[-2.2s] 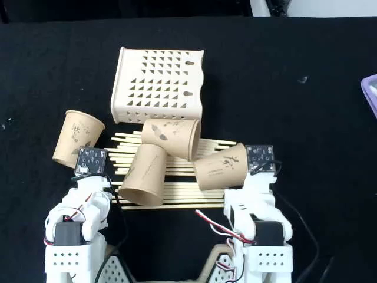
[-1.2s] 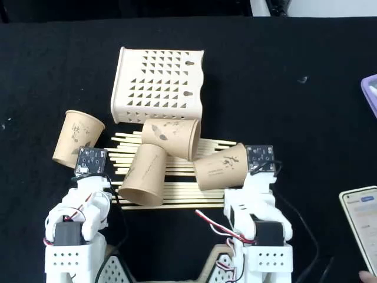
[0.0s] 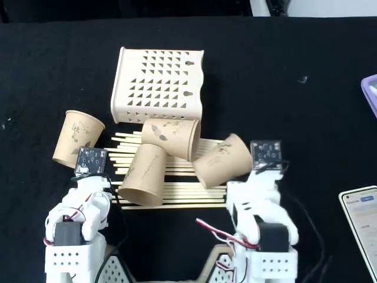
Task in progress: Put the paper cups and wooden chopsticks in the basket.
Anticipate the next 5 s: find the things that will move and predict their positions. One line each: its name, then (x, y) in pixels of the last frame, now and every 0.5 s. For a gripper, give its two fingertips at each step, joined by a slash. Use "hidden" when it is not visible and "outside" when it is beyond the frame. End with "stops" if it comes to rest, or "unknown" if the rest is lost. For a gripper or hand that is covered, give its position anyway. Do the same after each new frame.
beige perforated basket: (157, 86) (157, 86) (157, 86) (157, 86) (157, 86) (158, 86) (161, 82) (171, 76) (195, 75) (215, 89) (234, 104)
brown paper cup: (224, 161) (224, 162) (223, 163) (223, 163) (223, 163) (223, 163) (223, 163) (223, 163) (223, 163) (224, 165) (227, 168)
brown paper cup: (172, 138) (172, 138) (172, 138) (172, 138) (172, 138) (172, 138) (170, 139) (169, 142) (169, 144) (169, 149) (169, 150)
brown paper cup: (144, 176) (144, 176) (144, 176) (144, 176) (144, 176) (144, 176) (142, 177) (138, 178) (134, 179) (132, 180) (131, 180)
left gripper: (94, 184)/(100, 185) (78, 170)/(93, 167) (61, 155)/(85, 150) (49, 139)/(79, 131) (65, 112)/(95, 106) (78, 97)/(108, 91) (82, 94)/(111, 89) (85, 95)/(114, 90) (88, 97)/(118, 93) (89, 99)/(118, 95) (92, 101)/(121, 98)
right gripper: (251, 171)/(259, 171) (251, 150)/(260, 149) (250, 129)/(261, 127) (243, 110)/(259, 108) (211, 107)/(234, 102) (195, 108)/(214, 102) (195, 106)/(207, 102) (201, 101)/(208, 99) (214, 90)/(222, 87) (217, 80)/(232, 76) (242, 86)/(264, 83)

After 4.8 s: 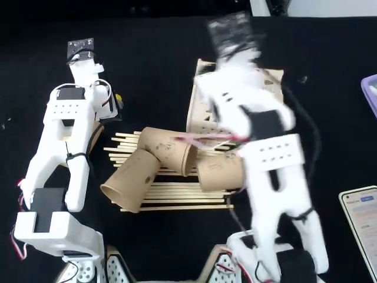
beige perforated basket: (234, 104) (234, 104) (234, 103) (234, 102) (229, 94) (203, 92) (203, 92) (203, 90) (208, 81) (212, 76) (202, 73)
left gripper: (90, 100)/(119, 96) (95, 103)/(124, 100) (95, 103)/(124, 100) (95, 103)/(124, 100) (95, 105)/(124, 103) (95, 105)/(124, 103) (95, 105)/(124, 103) (95, 105)/(124, 103) (95, 105)/(124, 103) (94, 105)/(123, 103) (92, 106)/(120, 103)
right gripper: (223, 74)/(244, 68) (270, 104)/(292, 106) (273, 106)/(293, 109) (274, 106)/(285, 108) (270, 99)/(276, 100) (247, 96)/(262, 96) (242, 103)/(263, 103) (234, 106)/(253, 105) (229, 107)/(237, 106) (224, 103)/(230, 102) (205, 97)/(212, 94)

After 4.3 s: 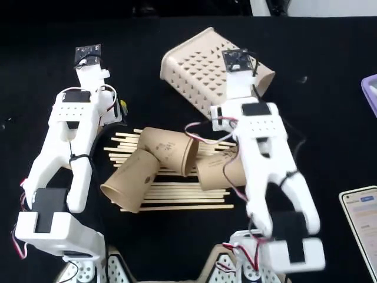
beige perforated basket: (217, 77) (206, 74) (195, 71) (184, 68) (182, 69) (182, 70) (194, 71) (181, 68) (181, 69) (175, 71) (160, 72)
brown paper cup: (75, 140) (73, 141) (72, 142) (70, 143) (68, 144) stops
left gripper: (95, 105)/(124, 103) (93, 106)/(121, 103) (90, 107)/(119, 104) (87, 108)/(116, 104) (85, 96)/(114, 91) (89, 81)/(118, 73) (121, 60)/(152, 48) (126, 50)/(160, 34) (133, 62)/(161, 50) (133, 71)/(150, 65) (121, 73)/(127, 74)
right gripper: (231, 106)/(237, 105) (212, 99)/(219, 97) (194, 93)/(201, 90) (176, 86)/(183, 82) (195, 68)/(210, 63) (221, 55)/(243, 50) (269, 61)/(292, 63) (279, 71)/(302, 74) (285, 76)/(307, 80) (288, 79)/(311, 84) (276, 78)/(298, 80)

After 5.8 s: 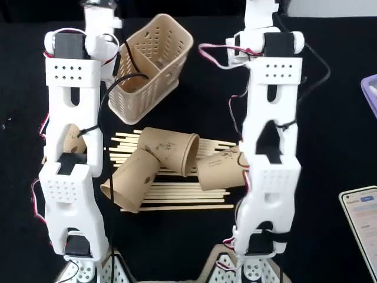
beige perforated basket: (150, 69) (164, 75) (175, 78) (175, 78) (174, 78) (172, 79) (169, 83) (167, 84) (160, 84) (149, 85) (140, 85)
left gripper: (113, 71)/(118, 72) (119, 80)/(124, 82) (128, 84)/(134, 87) (128, 84)/(134, 87) (129, 82)/(135, 85) (122, 74)/(133, 74) (99, 60)/(124, 54) (104, 72)/(130, 68) (106, 79)/(127, 76) (102, 77)/(116, 75) (99, 76)/(108, 74)
right gripper: (243, 41)/(265, 41) (230, 37)/(252, 35) (225, 42)/(247, 41) (216, 58)/(238, 54) (211, 68)/(229, 63) (212, 70)/(222, 67) (211, 73)/(219, 71) (210, 73)/(217, 72) (203, 74)/(210, 73) (192, 76)/(199, 74) (184, 77)/(191, 75)

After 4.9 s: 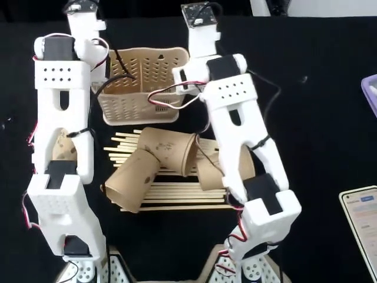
brown paper cup: (227, 168) (227, 168) (227, 168) (227, 168) (227, 168) (227, 168) (227, 168) (226, 168) (225, 168) (223, 166) (219, 165)
brown paper cup: (169, 150) (169, 150) (169, 150) (169, 150) (169, 150) (169, 150) (169, 150) (169, 150) (169, 150) (167, 149) (162, 146)
left gripper: (99, 75)/(108, 74) (99, 77)/(111, 73) (91, 65)/(110, 60) (77, 51)/(102, 42) (14, 50)/(42, 37) (46, 136)/(75, 130) (53, 168)/(83, 163) (62, 171)/(91, 167) (64, 176)/(92, 171) stops
right gripper: (184, 77)/(191, 75) (183, 78)/(190, 76) (181, 72)/(193, 70) (184, 54)/(205, 50) (217, 64)/(238, 61) (228, 118)/(247, 109) (234, 163)/(253, 152) (236, 166)/(257, 156) (233, 160)/(253, 150) (232, 159)/(249, 149) (230, 160)/(245, 150)

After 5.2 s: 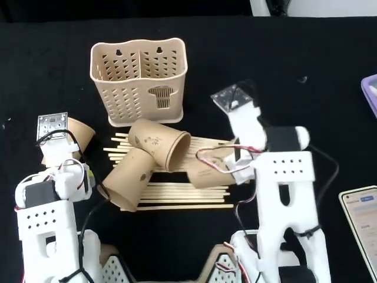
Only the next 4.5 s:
brown paper cup: (217, 165) (244, 164) (248, 164) (248, 163) (246, 159) (247, 149) (263, 149) (303, 127) (251, 69) (190, 45)
brown paper cup: (160, 144) (160, 144) (160, 144) (160, 144) (159, 144) (158, 143) (167, 156) stops
pile of wooden chopsticks: (170, 153) (170, 153) (170, 153) (170, 153) (169, 151) (166, 142) stops
right gripper: (230, 160)/(244, 150) (247, 158)/(263, 148) (269, 163)/(285, 154) (256, 164)/(272, 156) (253, 164)/(262, 159) (251, 170)/(257, 166) (266, 167)/(273, 164) (299, 149)/(306, 145) (257, 88)/(263, 84) (205, 63)/(211, 58)

